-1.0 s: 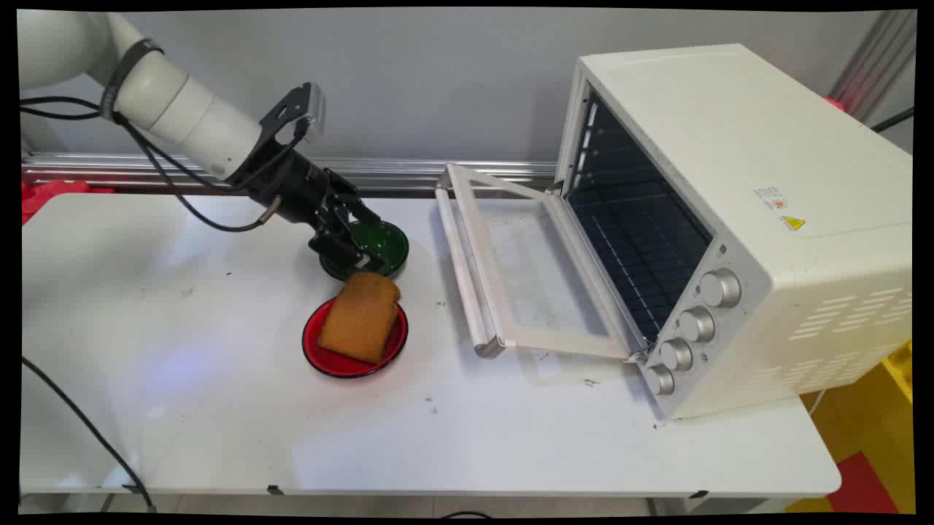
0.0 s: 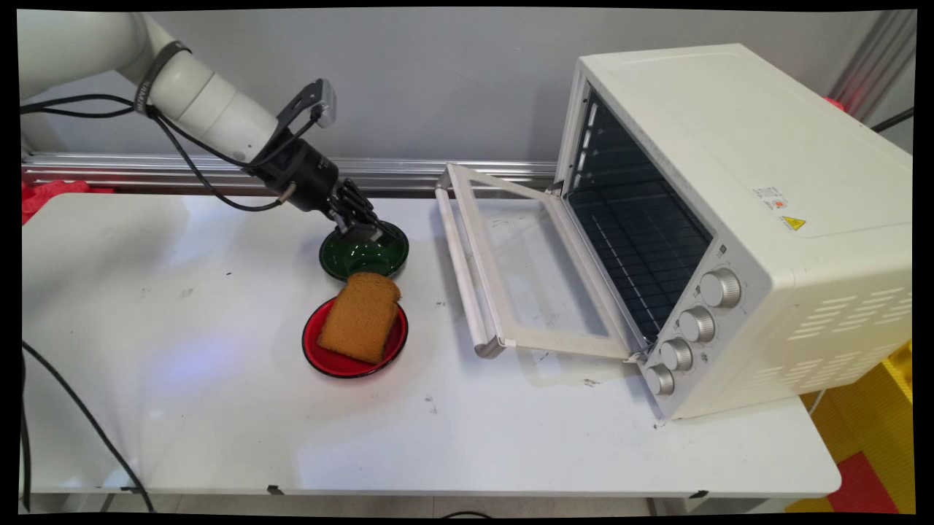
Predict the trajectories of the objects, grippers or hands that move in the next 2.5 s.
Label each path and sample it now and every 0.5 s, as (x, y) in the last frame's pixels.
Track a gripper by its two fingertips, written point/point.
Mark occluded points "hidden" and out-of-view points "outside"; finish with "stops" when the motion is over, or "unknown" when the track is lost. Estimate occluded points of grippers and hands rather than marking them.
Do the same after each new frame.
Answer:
black robot gripper: (381, 230)/(376, 238) (407, 246)/(403, 253) (434, 261)/(429, 269) (450, 267)/(446, 274) (460, 262)/(456, 269) (472, 246)/(469, 253)

